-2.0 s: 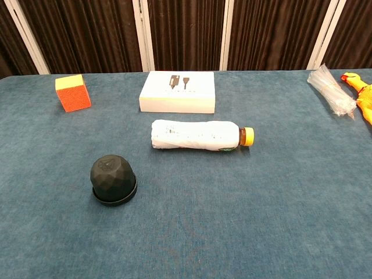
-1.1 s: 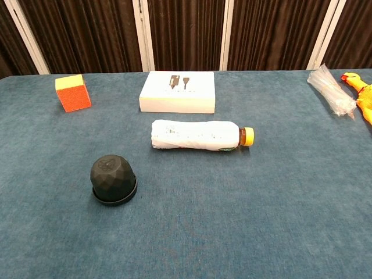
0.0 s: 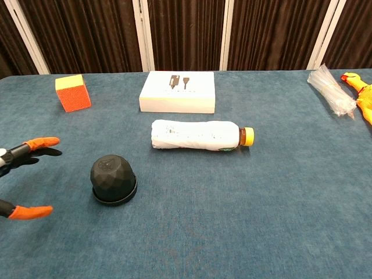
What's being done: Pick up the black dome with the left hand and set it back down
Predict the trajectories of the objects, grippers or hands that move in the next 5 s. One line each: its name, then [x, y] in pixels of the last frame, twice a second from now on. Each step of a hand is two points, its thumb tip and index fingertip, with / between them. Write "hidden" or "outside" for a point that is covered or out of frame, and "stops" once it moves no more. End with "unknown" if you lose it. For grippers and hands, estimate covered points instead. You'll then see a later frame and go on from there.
black faceted dome: [113, 178] [113, 178] [113, 178] [112, 169] [113, 180] [114, 179] [114, 180] [111, 181] [101, 150] [60, 91] [31, 83]
black round base tray: [115, 188] [115, 188] [115, 188] [115, 181] [116, 189] [116, 190] [116, 191] [114, 191] [105, 160] [65, 104] [40, 97]
left robot hand: [52, 209]/[59, 140] [87, 203]/[86, 135] [106, 209]/[105, 142] [115, 208]/[110, 143] [119, 207]/[114, 142] [114, 204]/[110, 138] [118, 212]/[117, 149] [117, 210]/[115, 148] [110, 180]/[107, 121] [72, 121]/[56, 67] [44, 111]/[20, 63]

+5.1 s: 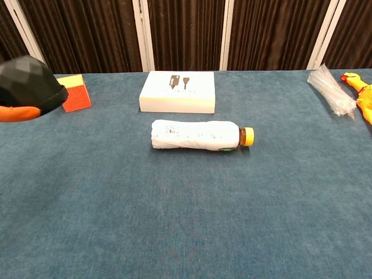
black faceted dome: [27, 84] [65, 130] [0, 57] [45, 120] [33, 114] [0, 112] [3, 100] [13, 126] [1, 130] [20, 121] [60, 141]
black round base tray: [36, 99] [73, 143] [5, 71] [54, 134] [40, 128] [5, 123] [5, 113] [21, 138] [9, 142] [26, 133] [64, 152]
left robot hand: [40, 112]/[15, 66] [65, 159]/[57, 108] [11, 88]/[0, 38] [55, 154]/[40, 96] [42, 149]/[29, 92] [9, 151]/[0, 95] outside [23, 161]/[6, 103] [5, 166]/[0, 108] [29, 153]/[19, 101] [70, 168]/[56, 122]

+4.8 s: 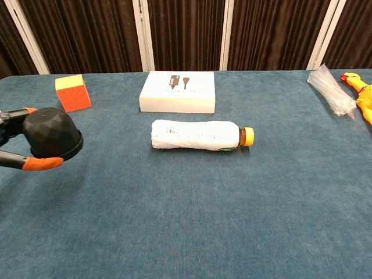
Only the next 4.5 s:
black faceted dome: [51, 133] [73, 153] [71, 165] [71, 165] [73, 165] [74, 159] [87, 151] [113, 160] [125, 167] [125, 167]
black round base tray: [57, 144] [76, 165] [76, 175] [76, 175] [76, 175] stops
left robot hand: [63, 160]/[46, 113] [81, 178]/[70, 135] [77, 178]/[77, 127] [66, 172]/[66, 124] [71, 171]/[69, 128] [74, 164]/[71, 124] [85, 156]/[84, 116] [113, 167]/[112, 123] [112, 171]/[113, 109] [89, 158]/[94, 78]

